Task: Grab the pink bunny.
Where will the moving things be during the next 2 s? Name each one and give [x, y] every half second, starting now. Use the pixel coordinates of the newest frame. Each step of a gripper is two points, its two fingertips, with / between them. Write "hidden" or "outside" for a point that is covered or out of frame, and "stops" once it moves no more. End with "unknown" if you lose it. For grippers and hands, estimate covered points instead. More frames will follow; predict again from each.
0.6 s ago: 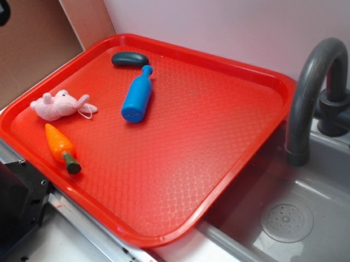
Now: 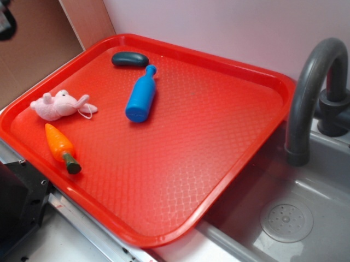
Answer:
robot's right gripper: outside/[9, 28] [33, 29]/[32, 54] [42, 54]/[40, 80] [56, 79]/[52, 104] [67, 99]/[64, 121]

